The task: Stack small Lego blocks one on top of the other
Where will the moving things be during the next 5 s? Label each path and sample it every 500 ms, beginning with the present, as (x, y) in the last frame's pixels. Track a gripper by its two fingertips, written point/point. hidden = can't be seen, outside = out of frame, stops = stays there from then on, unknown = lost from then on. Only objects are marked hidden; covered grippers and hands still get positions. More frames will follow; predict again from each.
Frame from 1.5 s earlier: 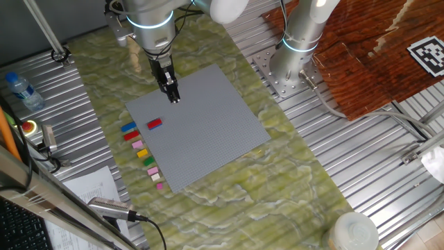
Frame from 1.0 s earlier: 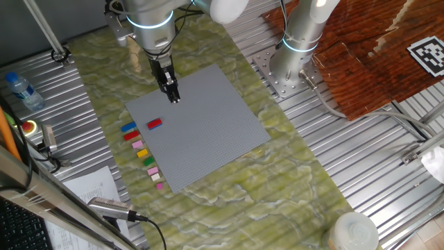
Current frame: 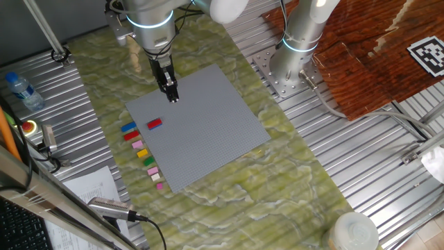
black robot gripper: (175, 101)/(173, 100) (171, 101)/(169, 99) (166, 100)/(164, 98) (160, 101)/(158, 98) (146, 107)/(144, 104) (140, 113)/(138, 109) (139, 115)/(137, 111) (136, 117)/(134, 112) (137, 118)/(135, 114) (135, 118)/(133, 114) (133, 126)/(131, 122)

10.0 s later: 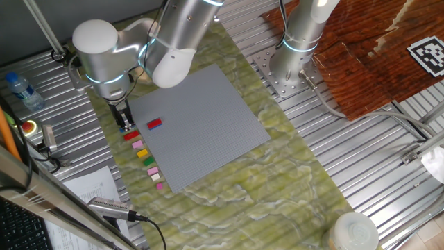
blue Lego brick: (126, 128) (133, 125) (141, 122) (147, 120) (151, 120) stops
black robot gripper: (128, 130)/(126, 126) (135, 127)/(133, 123) (143, 124)/(141, 120) (150, 122)/(148, 118) (155, 122)/(153, 118) (156, 123)/(154, 119) stops

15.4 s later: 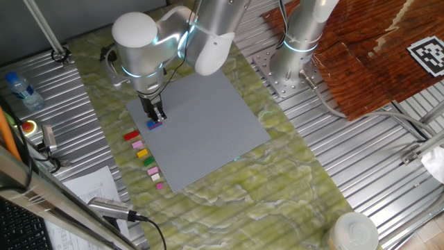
black robot gripper: (160, 121)/(159, 119) (160, 121)/(159, 119) (155, 123)/(154, 121) (150, 125)/(148, 123) (151, 124)/(150, 122) (151, 124)/(150, 122) (152, 124)/(150, 122) (152, 124)/(151, 122) (152, 121)/(151, 119) (153, 119)/(151, 118) (153, 117)/(152, 116)

